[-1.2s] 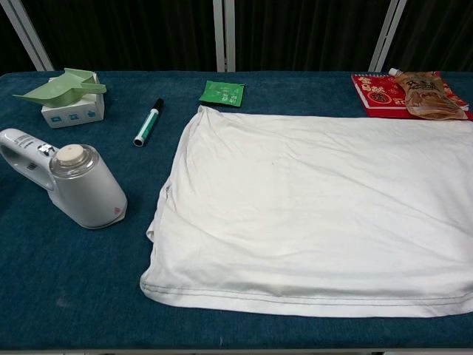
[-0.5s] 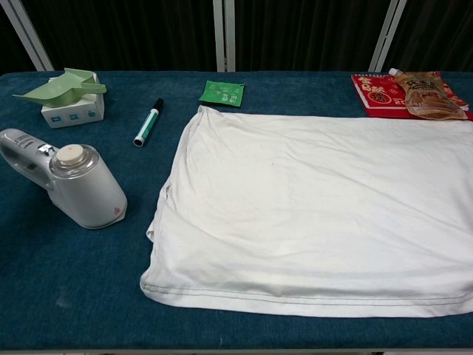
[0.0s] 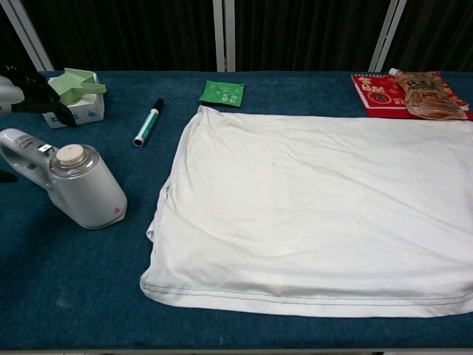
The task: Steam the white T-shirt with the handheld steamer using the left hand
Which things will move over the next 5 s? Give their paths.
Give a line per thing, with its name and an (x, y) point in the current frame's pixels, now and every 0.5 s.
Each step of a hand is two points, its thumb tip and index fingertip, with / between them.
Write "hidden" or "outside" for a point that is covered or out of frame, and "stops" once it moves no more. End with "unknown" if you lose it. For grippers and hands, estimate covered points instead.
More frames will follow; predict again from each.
white handheld steamer: (71, 181) (71, 181) (70, 183) (67, 188) (61, 194) (68, 167) (103, 134) (202, 155) (230, 163) (210, 152) (174, 136)
left robot hand: (16, 178)/(74, 125) (21, 189)/(66, 145) (25, 197)/(61, 154) (30, 206)/(55, 166) (31, 214)/(41, 179) (41, 191)/(39, 155) (76, 159)/(72, 119) (171, 170)/(182, 137) (204, 179)/(216, 149) (192, 172)/(199, 143) (159, 158)/(161, 129)
right robot hand: outside outside outside outside outside outside (468, 171)/(472, 170) (460, 193)/(472, 194) (454, 197)/(472, 199) (450, 195)/(470, 198) (447, 190)/(466, 193)

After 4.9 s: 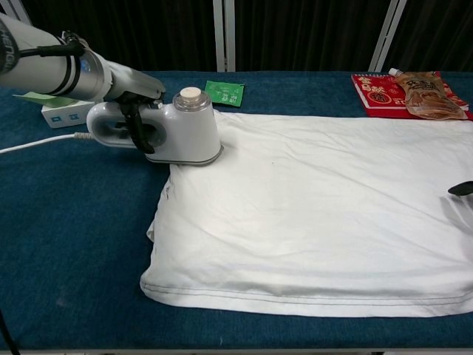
white handheld steamer: (166, 130) (205, 157) (182, 188) (149, 167) (229, 133) (263, 145) (248, 146) (193, 126) (143, 116) (64, 145) (69, 155)
left robot hand: (153, 152)/(154, 124) (183, 183)/(188, 150) (161, 212)/(167, 180) (133, 195)/(134, 160) (213, 163)/(211, 129) (245, 171)/(251, 139) (232, 169)/(238, 140) (181, 151)/(180, 121) (133, 145)/(124, 113) (53, 171)/(40, 136) (52, 164)/(39, 127)
right robot hand: (448, 191)/(467, 194) (443, 189)/(464, 189) (441, 184)/(463, 184) (444, 183)/(465, 183) (452, 183)/(472, 184) (461, 185)/(472, 187) (465, 185)/(472, 186) (465, 184)/(472, 186) outside outside outside

